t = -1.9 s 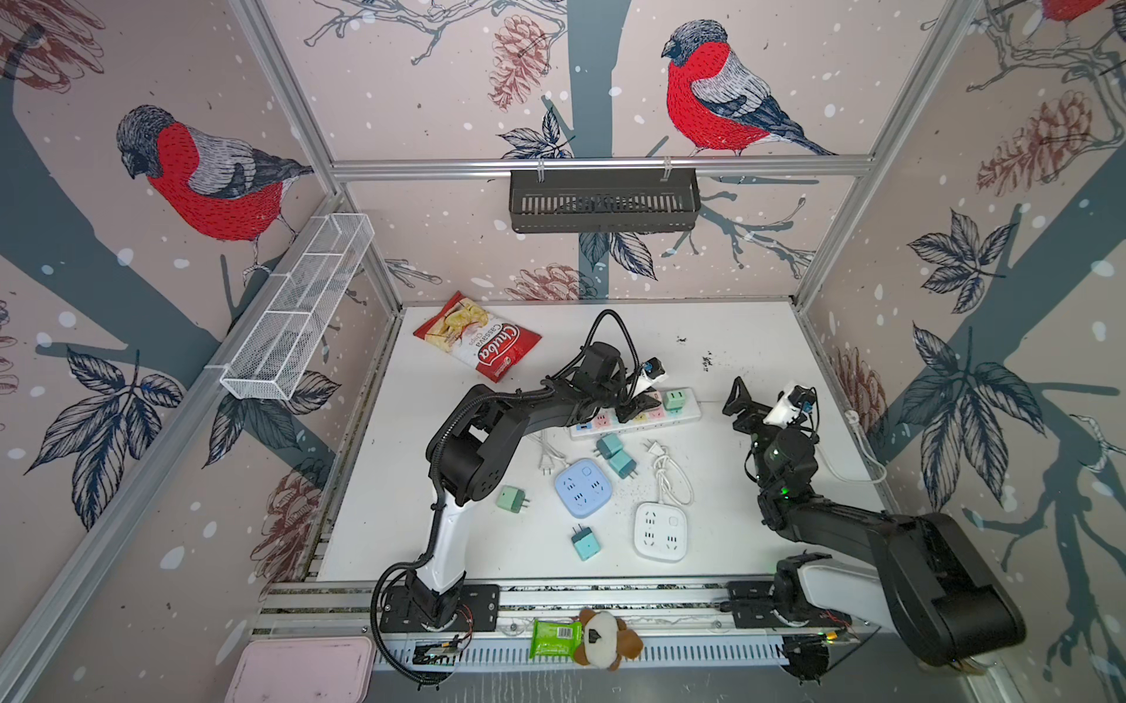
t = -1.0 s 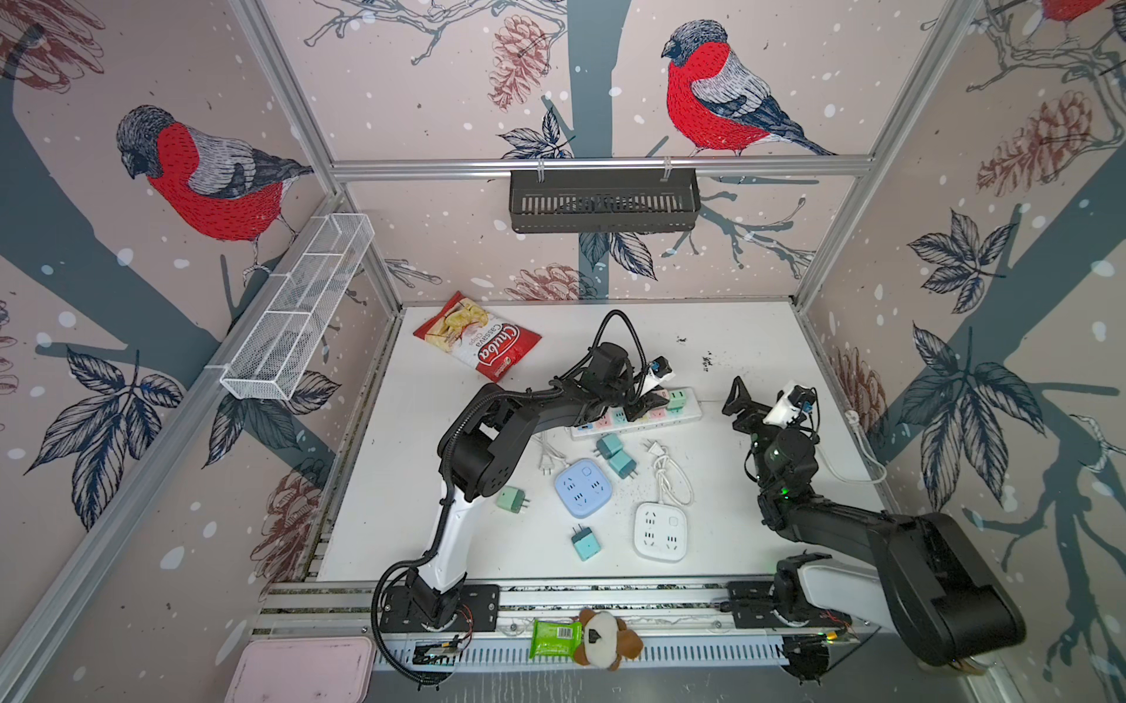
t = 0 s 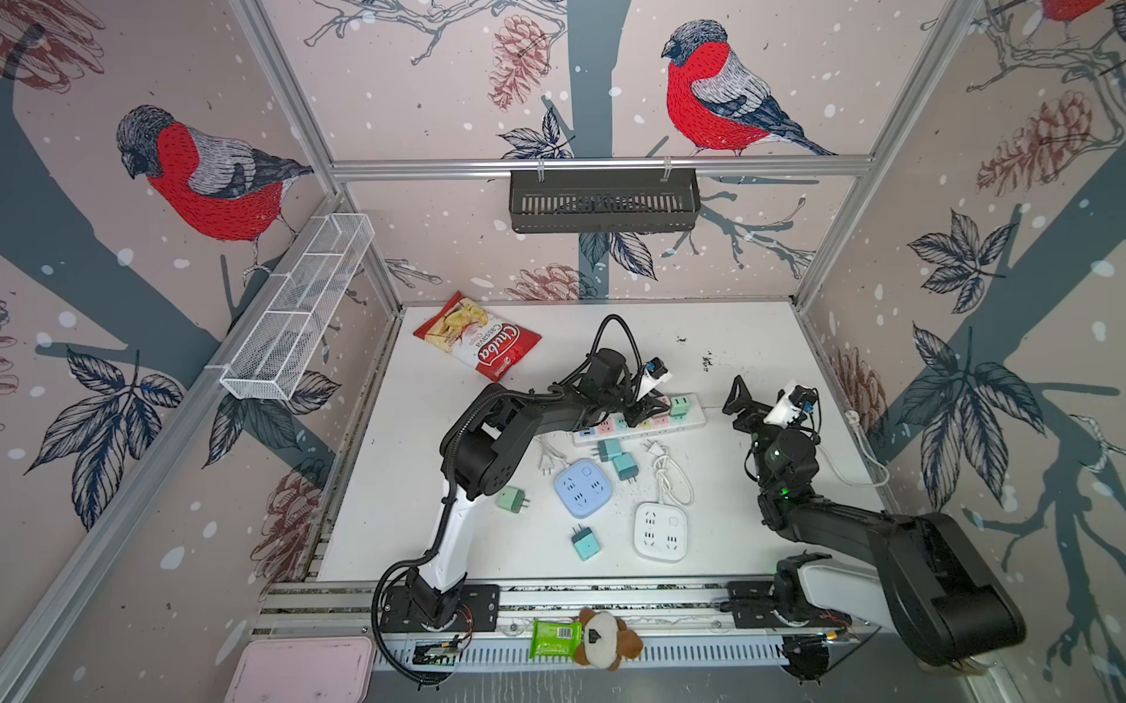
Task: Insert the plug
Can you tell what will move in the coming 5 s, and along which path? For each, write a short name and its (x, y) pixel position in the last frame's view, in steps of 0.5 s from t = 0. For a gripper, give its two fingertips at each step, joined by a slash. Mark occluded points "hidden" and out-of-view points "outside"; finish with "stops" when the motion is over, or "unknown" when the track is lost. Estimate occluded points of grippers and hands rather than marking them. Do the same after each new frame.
teal plug: (625, 466) (626, 469) (628, 471) (628, 471) (628, 471) (628, 471) (628, 471) (627, 471) (628, 467) (637, 450) (663, 411)
robot's left gripper: (665, 399)/(669, 408) (663, 400)/(668, 410) (662, 401)/(668, 410) (667, 400)/(672, 410) (645, 380)/(669, 414) (575, 351)/(618, 368) (537, 363)/(581, 369) (532, 362)/(576, 367) (535, 362)/(578, 366) (538, 361)/(579, 363) (562, 358)/(601, 369)
robot's right gripper: (738, 378)/(779, 391) (738, 378)/(779, 391) (736, 374)/(777, 387) (732, 378)/(773, 389) (702, 394)/(742, 400) (647, 428)/(683, 424) (619, 460)/(646, 450) (610, 478)/(634, 467) (618, 478)/(632, 470) (631, 454)/(648, 445) (653, 414)/(671, 402)

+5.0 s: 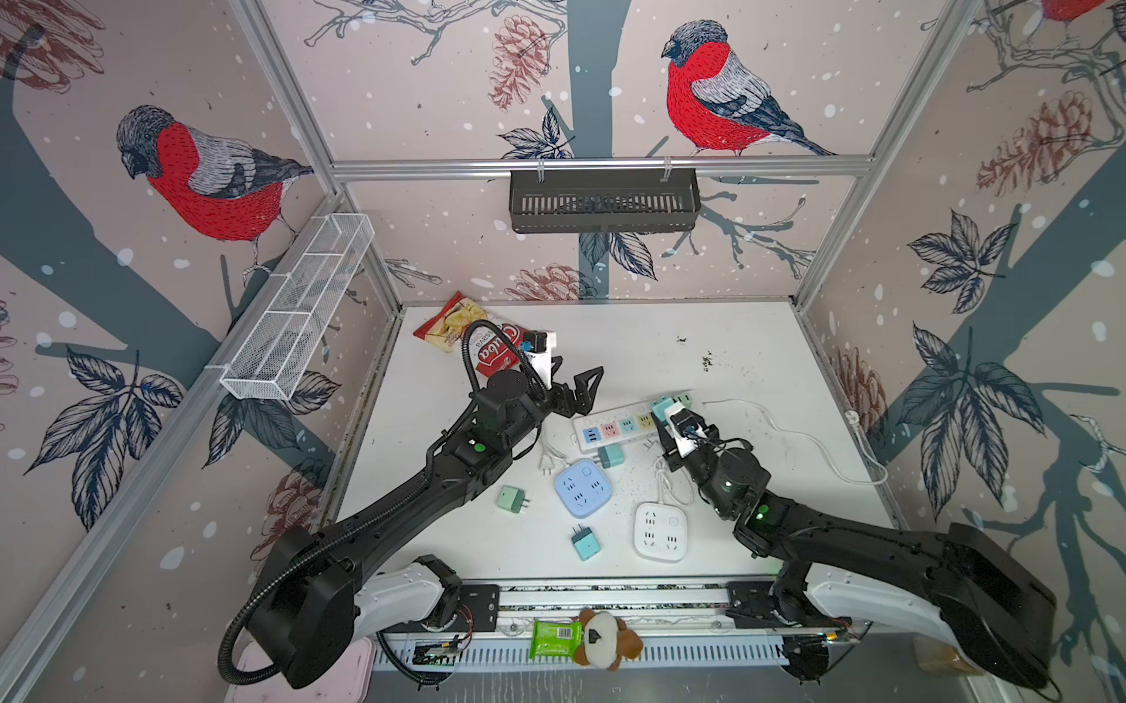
teal plug: (663, 411) (656, 411) (660, 404) (662, 402) (662, 404) (654, 404) (648, 403) (638, 397) (623, 387) hidden hidden
robot's left gripper: (562, 358)/(601, 369) (590, 360)/(622, 380) (603, 366)/(633, 391) (614, 371)/(641, 398) (625, 376)/(650, 404) (638, 385)/(657, 410) (646, 395)/(656, 410) (650, 396)/(657, 407) (617, 382)/(627, 391) (629, 362)/(637, 374) (614, 382)/(620, 394)
robot's right gripper: (653, 414)/(671, 402) (648, 417)/(662, 401) (650, 404)/(663, 389) (658, 406)/(672, 391) (653, 408)/(667, 392) (644, 412)/(656, 395) (639, 411)/(650, 395) (637, 415)/(654, 391) (659, 404)/(703, 370) (713, 388)/(764, 375) (725, 391)/(764, 372)

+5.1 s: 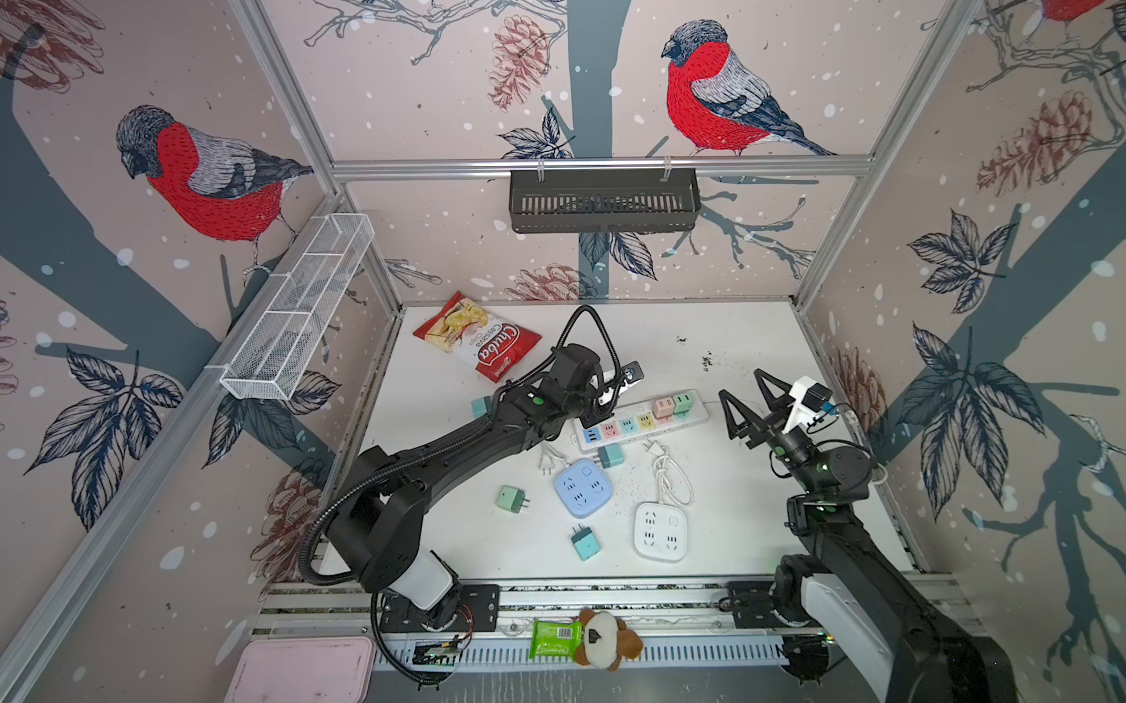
robot's left gripper: (611, 383)/(617, 396) (616, 386)/(621, 398) (628, 397)/(632, 409) (644, 406)/(647, 418) (647, 408)/(651, 419) (645, 406)/(649, 417) (646, 408)/(650, 418) (637, 372)/(654, 410) (586, 306)/(627, 333) (479, 403)/(527, 405) (469, 400)/(514, 396)
robot's right gripper: (723, 391)/(756, 372) (728, 396)/(754, 371) (734, 396)/(766, 373) (729, 401)/(765, 378) (726, 401)/(762, 379) (727, 401)/(764, 379) (722, 400)/(760, 378) (724, 391)/(763, 374) (742, 373)/(779, 374) (696, 362)/(731, 361) (648, 392)/(680, 389)

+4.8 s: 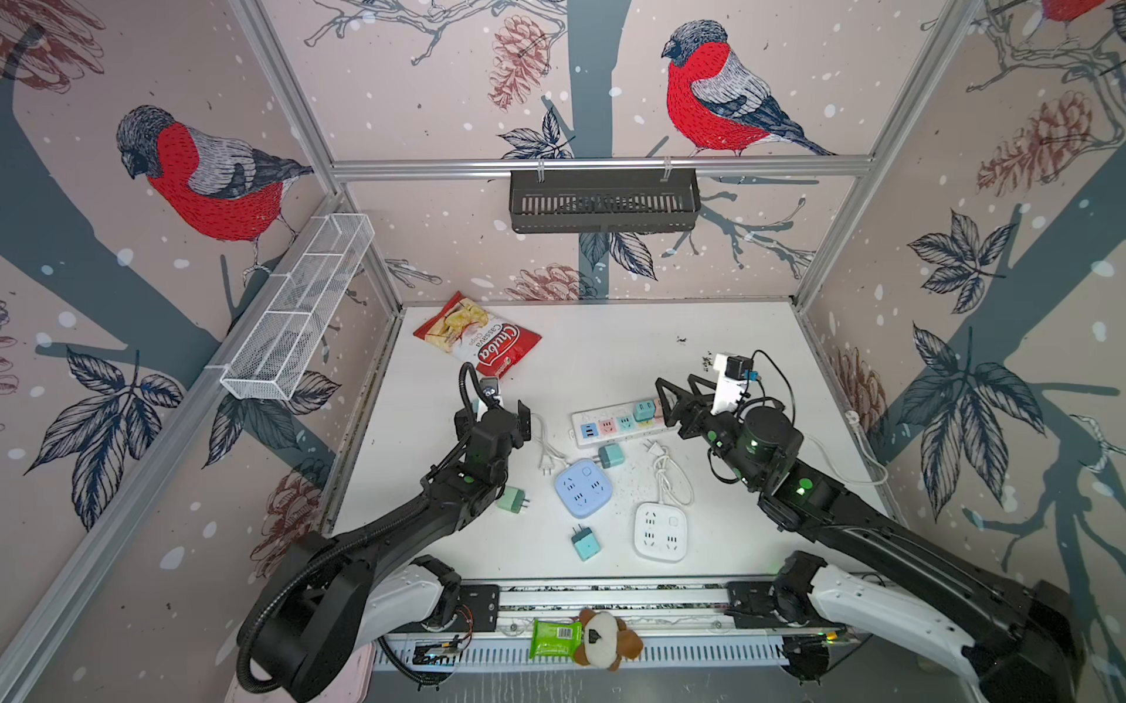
robot's right gripper: (659, 380)/(689, 377) (640, 412)/(670, 407) (607, 433)/(626, 426) (601, 452)/(619, 446) (597, 454)/(622, 447) (618, 467)/(643, 462) (618, 468)/(647, 464) (610, 463)/(640, 459) (616, 458)/(635, 456) (615, 460)/(634, 457) (621, 454)/(639, 447)

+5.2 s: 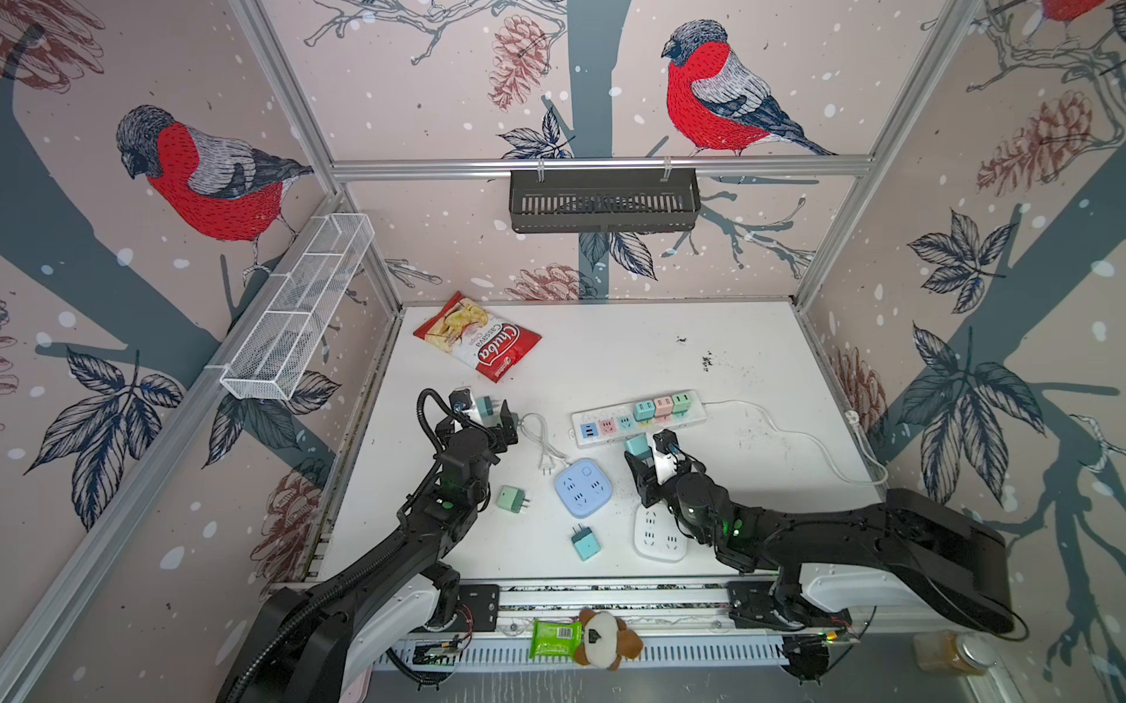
teal plug: (637, 446) (642, 450) (637, 452) (633, 455) (633, 457) (633, 463) (628, 465) (621, 463) (619, 459) (615, 447) (600, 415)
robot's left gripper: (459, 410)/(504, 403) (518, 404)/(555, 422) (576, 418)/(597, 449) (593, 430)/(607, 460) (603, 438)/(615, 470) (609, 444)/(620, 475) (611, 447)/(621, 477) (615, 452)/(622, 478) (619, 460)/(621, 469) (607, 449)/(613, 460) (593, 413)/(600, 424)
robot's right gripper: (626, 453)/(644, 444) (631, 457)/(648, 444) (625, 456)/(641, 440) (626, 460)/(640, 444) (629, 461)/(643, 444) (628, 469)/(640, 451) (622, 472)/(634, 453) (616, 473)/(626, 455) (614, 467)/(625, 449) (618, 467)/(649, 428) (685, 378)/(734, 361)

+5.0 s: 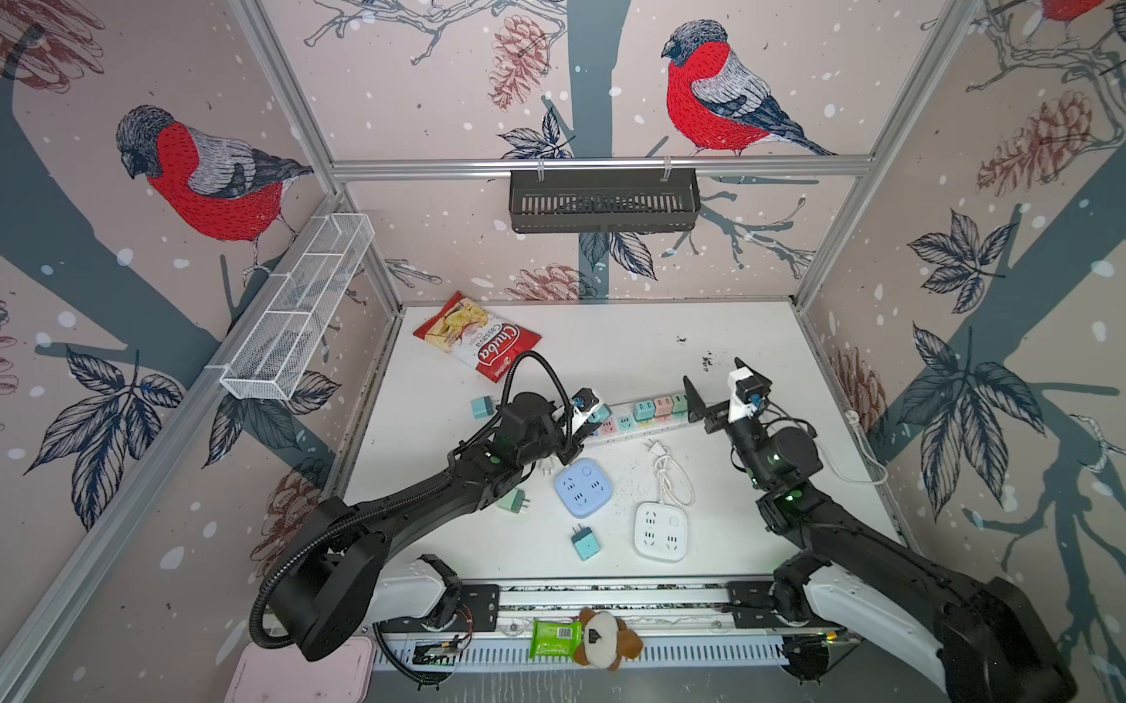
robot's left gripper: (593, 414)/(600, 424) (593, 406)/(598, 418) (589, 421)/(593, 433) (594, 421)/(598, 433) (605, 412)/(609, 423) (618, 407)/(623, 417) stops
robot's right gripper: (685, 378)/(734, 361) (697, 374)/(739, 364) (709, 371)/(750, 366) (721, 369)/(764, 370) stops

